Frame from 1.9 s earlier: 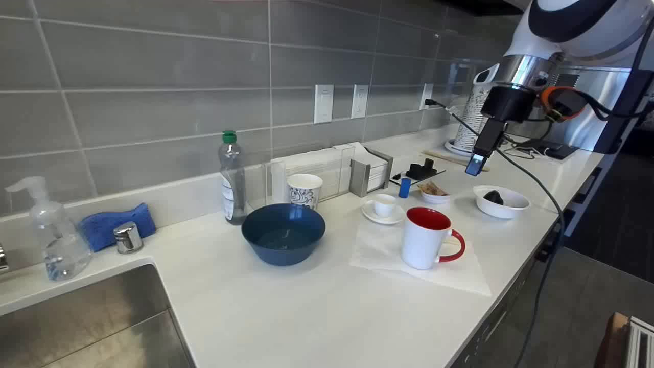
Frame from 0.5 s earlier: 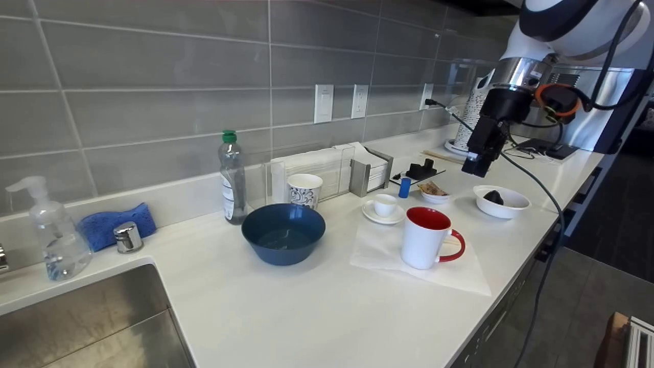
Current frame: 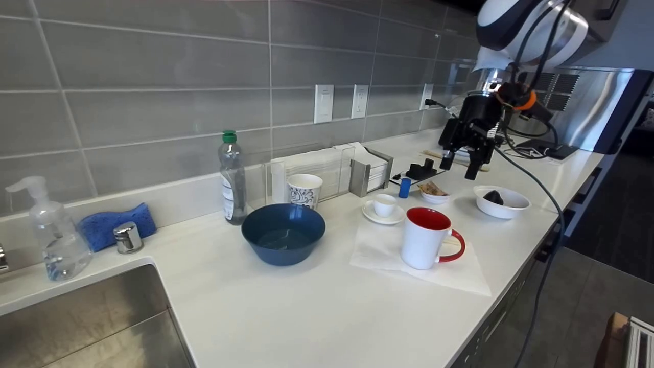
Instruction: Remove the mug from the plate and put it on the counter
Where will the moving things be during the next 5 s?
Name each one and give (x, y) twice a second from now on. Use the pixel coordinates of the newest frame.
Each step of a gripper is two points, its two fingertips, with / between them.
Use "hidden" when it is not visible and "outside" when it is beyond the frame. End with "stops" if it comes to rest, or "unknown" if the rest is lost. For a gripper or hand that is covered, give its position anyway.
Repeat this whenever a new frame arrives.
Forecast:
gripper: (470, 179)/(446, 171) (446, 177)/(414, 170) (427, 177)/(396, 170) (424, 181)/(393, 174) (410, 193)/(381, 186) (401, 195)/(378, 190) (393, 197)/(377, 193) (391, 198)/(377, 194) (389, 202)/(379, 200) stops

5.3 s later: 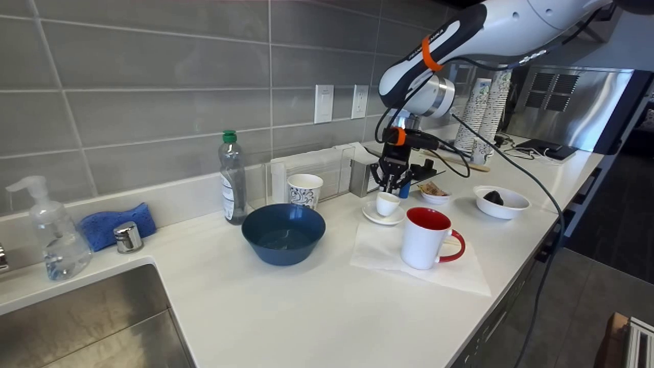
small white mug: (387, 203) (384, 190) (377, 194) (374, 201) (374, 209) (371, 215) (367, 220) (363, 225) stops
gripper: (388, 201)/(384, 201) (385, 189)/(382, 188) (375, 189)/(370, 189) (375, 200)/(370, 200) (373, 204)/(369, 204) (370, 209)/(366, 209) (360, 219)/(356, 219) (360, 220)/(355, 221) (369, 215)/(348, 219) (379, 193)/(349, 196) (396, 169)/(368, 176)

